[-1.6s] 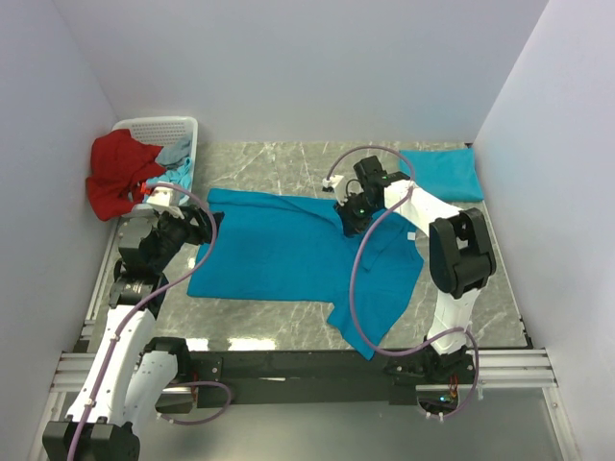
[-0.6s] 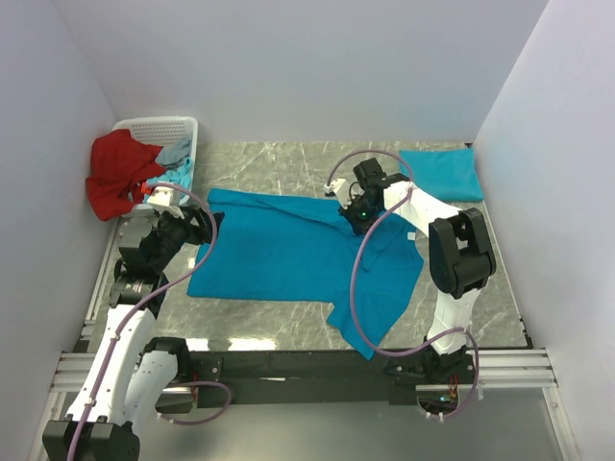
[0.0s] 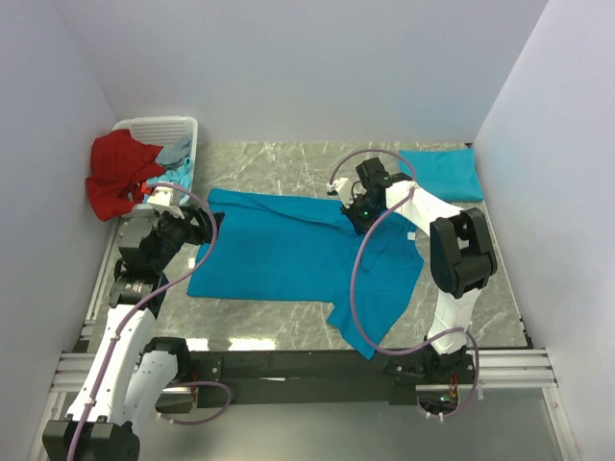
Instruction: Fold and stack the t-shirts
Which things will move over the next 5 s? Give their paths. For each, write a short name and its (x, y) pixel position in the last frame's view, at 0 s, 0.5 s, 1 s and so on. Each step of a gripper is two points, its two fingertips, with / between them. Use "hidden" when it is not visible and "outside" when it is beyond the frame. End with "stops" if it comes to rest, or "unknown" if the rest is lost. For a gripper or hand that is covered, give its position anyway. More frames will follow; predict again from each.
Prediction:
robot's left gripper: (199, 207)/(223, 212) (199, 208)/(223, 213) (199, 208)/(223, 213) (200, 208)/(224, 213) (201, 209)/(224, 214) (202, 208)/(225, 211) (226, 186)/(241, 180) (205, 194)/(219, 189) (201, 193)/(217, 188) (207, 193)/(216, 190) (208, 193)/(211, 192)
robot's right gripper: (358, 233)/(358, 233) (364, 235)/(364, 235) (360, 236)/(360, 236) (339, 243)/(339, 243) (325, 250)/(331, 241) (377, 214)/(382, 211) stops

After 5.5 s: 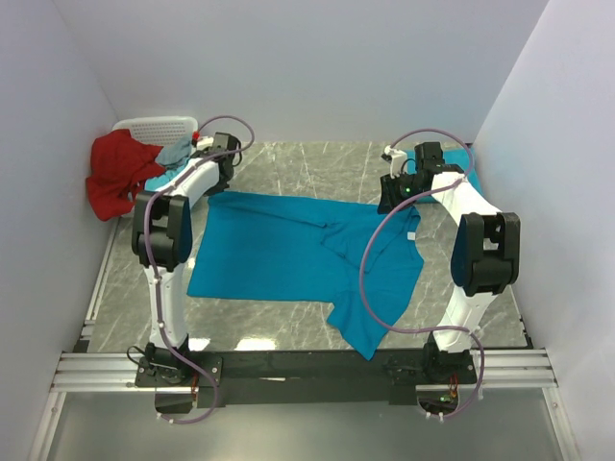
robot's left gripper: (206, 194)/(207, 194) (198, 204)/(212, 201) (203, 194)/(213, 192) (206, 198)/(211, 198) (206, 199)/(209, 198) (205, 189)/(216, 187) (211, 194)/(220, 192) (215, 194)/(215, 194) (211, 191)/(211, 191) (211, 208)/(211, 208) (204, 201)/(214, 199)

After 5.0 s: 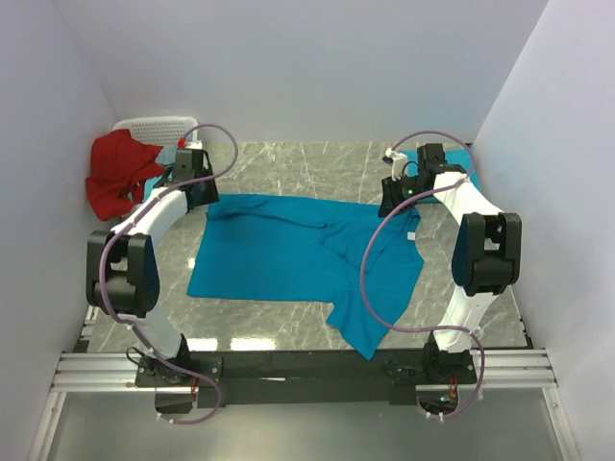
robot's left gripper: (204, 199)/(215, 197) (231, 202)/(241, 202) (240, 208)/(246, 208) (235, 222)/(242, 222) (251, 198)/(258, 199) (254, 216)/(258, 216) (248, 220)/(254, 221) (228, 199)/(236, 197) (215, 202)/(224, 200) stops
robot's right gripper: (379, 215)/(383, 213) (379, 215)/(383, 213) (379, 216)/(383, 214) (379, 216)/(383, 214) (379, 216)/(383, 214) (379, 217)/(383, 215) (379, 217)/(384, 215) (402, 214)/(409, 213) (400, 217)/(409, 216) (403, 215)/(403, 215) (419, 219)/(419, 219)

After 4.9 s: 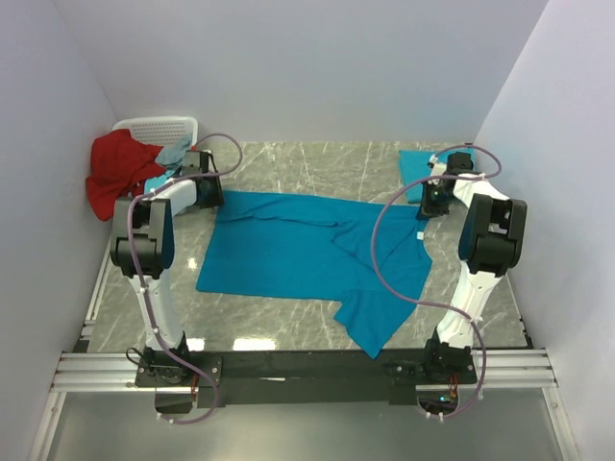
robot's left gripper: (213, 205)/(221, 204) (214, 204)/(224, 202) (216, 209)/(223, 207) (221, 216)/(223, 216) (219, 214)/(219, 214) (214, 211)/(214, 211) (210, 208)/(218, 206) (214, 198)/(223, 196) (219, 196)/(228, 193) (226, 192)/(234, 190) (227, 194)/(236, 192)
robot's right gripper: (418, 218)/(418, 218) (420, 219)/(420, 219) (420, 220)/(420, 220) (419, 220)/(419, 220) (419, 220)/(419, 220) (419, 221)/(419, 221) (415, 221)/(420, 221) (418, 214)/(423, 214) (413, 225)/(417, 225) (410, 233)/(415, 233) (408, 234)/(413, 235)

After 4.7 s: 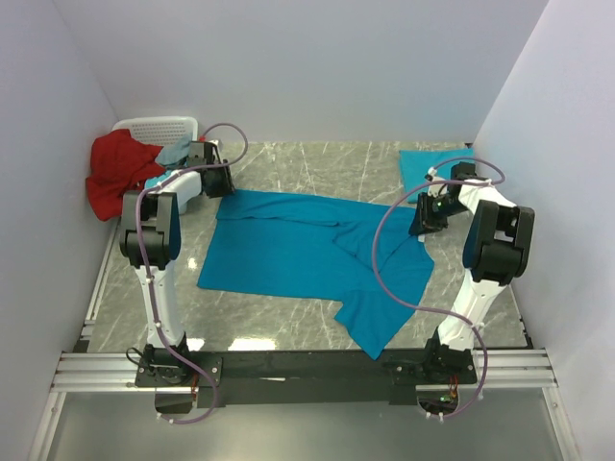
robot's right gripper: (409, 232)/(414, 233) (410, 233)/(414, 234) (412, 232)/(412, 232) (418, 230)/(418, 230) (419, 231)/(419, 231) (417, 231)/(421, 232) (396, 241)/(401, 241) (400, 246)/(408, 246) stops

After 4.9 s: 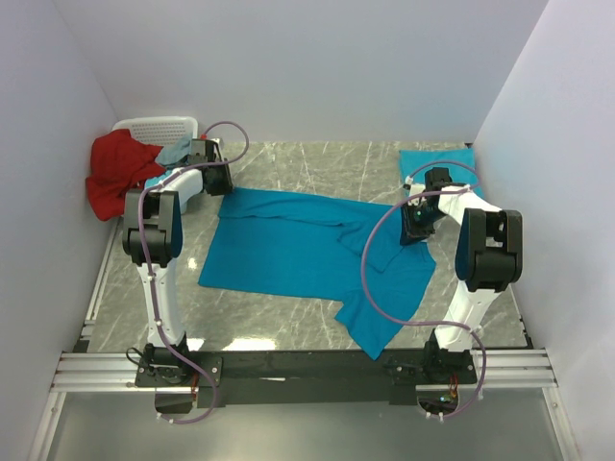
robot's left gripper: (229, 192)/(235, 191) (229, 192)/(234, 191) (229, 192)/(234, 191) (229, 192)/(234, 191) (229, 192)/(234, 191) (229, 192)/(235, 191) (229, 192)/(235, 191) (229, 192)/(235, 191) (229, 192)/(235, 191) (229, 191)/(237, 190) (234, 177)/(245, 176)
robot's right gripper: (401, 243)/(405, 243) (404, 242)/(404, 242) (410, 240)/(410, 240) (415, 245)/(417, 245) (362, 233)/(368, 228) (338, 238)/(346, 231) (344, 240)/(348, 236) (344, 239)/(344, 239) (345, 242)/(345, 242) (374, 222)/(381, 218) (419, 209)/(429, 211)

